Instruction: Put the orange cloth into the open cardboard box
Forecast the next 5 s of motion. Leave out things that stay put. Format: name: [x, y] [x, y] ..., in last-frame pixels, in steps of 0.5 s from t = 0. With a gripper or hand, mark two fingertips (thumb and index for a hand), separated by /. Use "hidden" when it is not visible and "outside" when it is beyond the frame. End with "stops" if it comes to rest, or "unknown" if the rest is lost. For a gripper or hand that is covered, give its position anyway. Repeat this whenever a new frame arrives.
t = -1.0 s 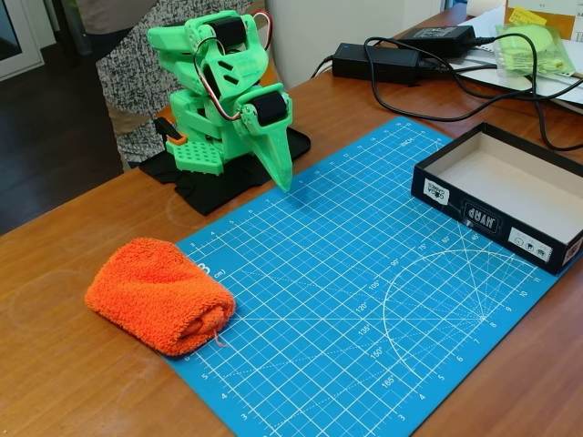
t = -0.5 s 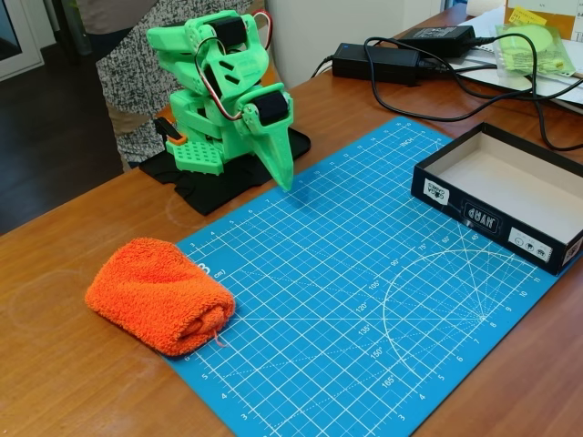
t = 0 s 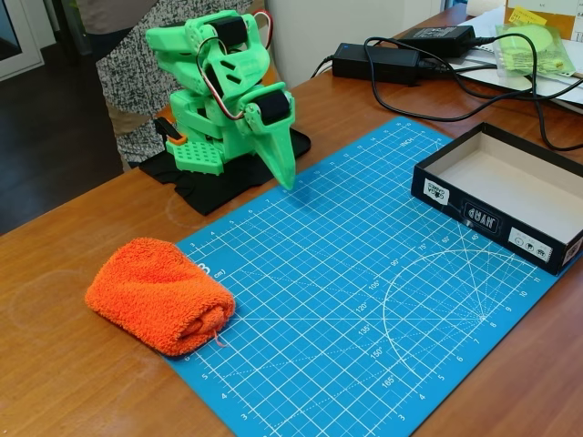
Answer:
orange cloth: [160, 296] [160, 296] [160, 296] [160, 296] [160, 296] [181, 292] [214, 284] [248, 277] [384, 220] [449, 193] [499, 182]
gripper: [291, 189]/[291, 189] [290, 189]/[290, 189] [280, 189]/[281, 189] [182, 173]/[216, 170] [138, 229]/[191, 236] [125, 282]/[172, 292] [121, 312]/[131, 315] [215, 257]/[216, 258] [427, 158]/[428, 158] [497, 109]/[498, 109] [499, 166]/[500, 166]

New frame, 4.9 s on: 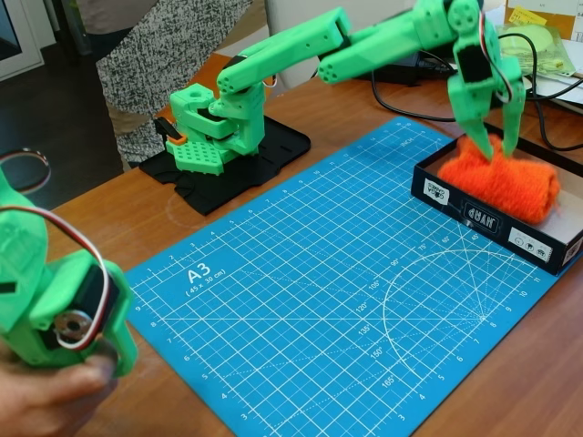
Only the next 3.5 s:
human hand: [109, 373]/[109, 348] [53, 312]/[55, 288] outside outside outside outside outside outside
gripper: [502, 158]/[502, 158] [502, 153]/[516, 150] [407, 55]/[412, 51] [302, 181]/[302, 181] [300, 184]/[300, 184] [298, 185]/[298, 185] [294, 187]/[294, 187] [293, 188]/[293, 188]

